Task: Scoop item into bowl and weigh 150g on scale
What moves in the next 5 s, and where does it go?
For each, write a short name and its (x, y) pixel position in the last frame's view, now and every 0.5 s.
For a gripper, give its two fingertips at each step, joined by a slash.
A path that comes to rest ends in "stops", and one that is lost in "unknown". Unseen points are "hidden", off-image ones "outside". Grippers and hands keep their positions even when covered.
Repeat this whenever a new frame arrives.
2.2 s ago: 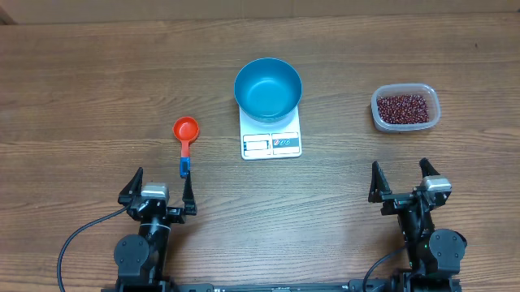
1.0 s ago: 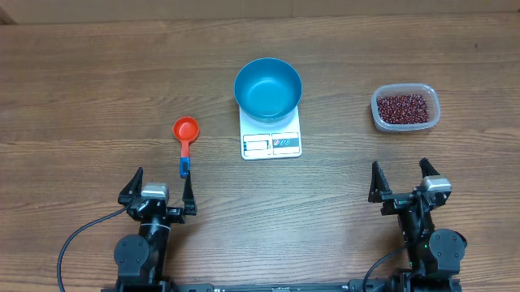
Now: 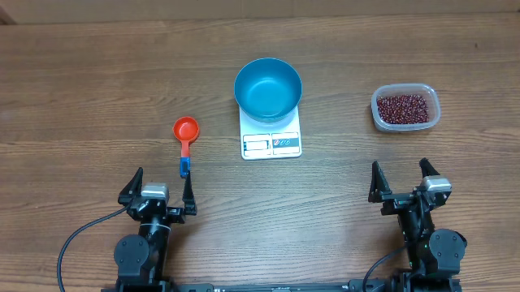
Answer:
robot's left gripper: (143, 169)/(188, 172) (143, 169)/(188, 172) (144, 169)/(188, 172) (146, 171)/(190, 175) (134, 177)/(183, 182) (130, 155)/(180, 161) (135, 131)/(182, 139) (128, 130)/(172, 133) (135, 134)/(176, 135) (140, 134)/(179, 135) (143, 132)/(181, 133)

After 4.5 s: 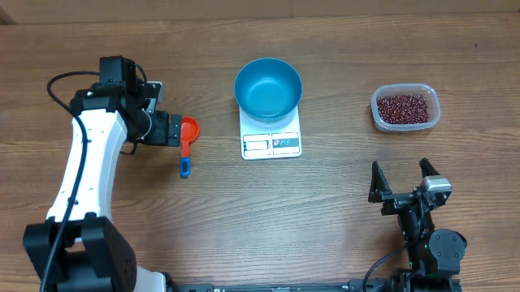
robot's left gripper: (140, 134)/(179, 135) (143, 132)/(181, 133) (142, 126)/(180, 127) (142, 123)/(180, 124) (150, 133)/(185, 133) stops

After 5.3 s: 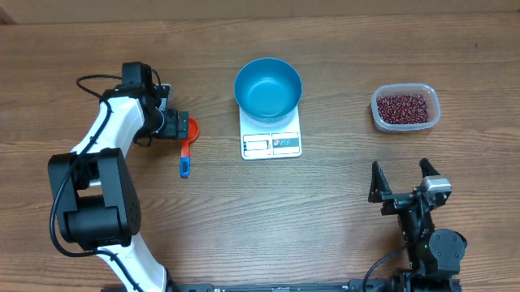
red scoop with blue handle tip: (186, 143) (186, 143) (186, 143) (186, 143) (183, 140) (182, 138) (182, 138) (182, 140) (176, 124) (168, 122) (170, 144)
robot's left gripper: (151, 131)/(186, 131) (151, 128)/(186, 128) (151, 128)/(186, 128) (157, 127)/(180, 127) (165, 126)/(172, 126) (168, 126)/(168, 126) (168, 126)/(168, 126) (168, 129)/(169, 129) (159, 111)/(159, 111) (143, 116)/(143, 116) (143, 152)/(143, 152)

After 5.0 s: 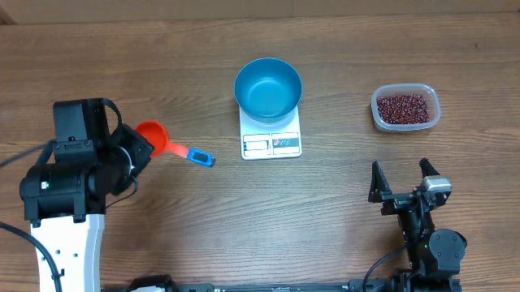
red scoop with blue handle tip: (170, 144) (171, 151) (171, 152) (169, 154) (169, 157) stops
robot's left gripper: (143, 152)/(143, 152) (145, 161)/(145, 161) (145, 163)/(145, 163) (143, 165)/(143, 165) (143, 168)/(143, 168) (143, 168)/(143, 168) (143, 169)/(143, 169) (144, 171)/(144, 170) (144, 173)/(144, 172) (145, 173)/(145, 173) (148, 173)/(148, 173)
robot's right gripper: (376, 164)/(420, 160) (376, 164)/(420, 160) (376, 164)/(420, 160) (376, 164)/(420, 160) (376, 164)/(420, 160) (376, 164)/(420, 160) (378, 163)/(421, 160) (380, 160)/(426, 156) (364, 169)/(392, 159) (349, 168)/(368, 157) (335, 164)/(335, 164)

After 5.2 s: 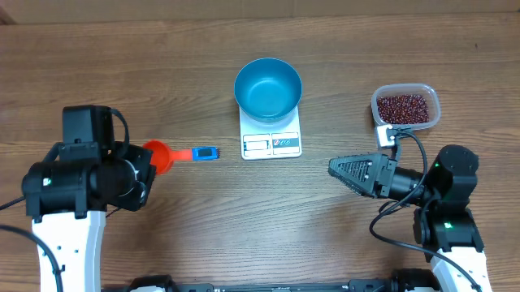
red scoop with blue handle tip: (175, 156) (219, 152) (253, 153) (264, 155) (269, 157) (272, 159) (271, 159) (271, 159) (272, 160) (272, 160) (278, 157)
robot's left gripper: (153, 173)/(153, 172) (197, 163)/(197, 163) (228, 164)/(228, 163) (234, 166)/(235, 166) (244, 168)/(244, 168) (243, 169)/(243, 169) (243, 170)/(243, 170) (243, 170)/(243, 170) (243, 171)/(243, 171) (238, 180)/(248, 161) (232, 191)/(253, 150)
robot's right gripper: (329, 165)/(329, 168) (294, 173)/(298, 174) (278, 163)/(288, 172) (278, 163)/(284, 167) (279, 164)/(283, 167) stops

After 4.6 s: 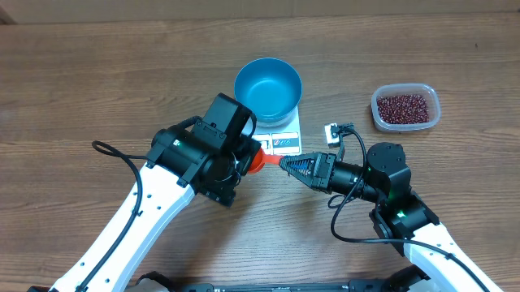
red scoop with blue handle tip: (272, 160) (280, 156) (288, 153) (319, 146) (351, 139) (386, 134) hidden hidden hidden hidden (439, 106)
robot's left gripper: (233, 189)/(252, 152) (232, 191)/(253, 150) (214, 183)/(247, 150) (205, 173)/(248, 160) (200, 168)/(245, 158) (201, 167)/(246, 157) (202, 167)/(247, 157) (202, 167)/(247, 157) (223, 161)/(227, 161) (245, 144)/(245, 144) (273, 142)/(273, 142)
robot's right gripper: (282, 163)/(282, 163) (283, 162)/(283, 162) (298, 157)/(299, 157) (311, 149)/(311, 149) (347, 140)/(347, 140) (393, 138)/(393, 138) (406, 124)/(406, 125) (419, 110)/(419, 110) (421, 108)/(421, 108) (431, 104)/(431, 104) (434, 105)/(434, 105)

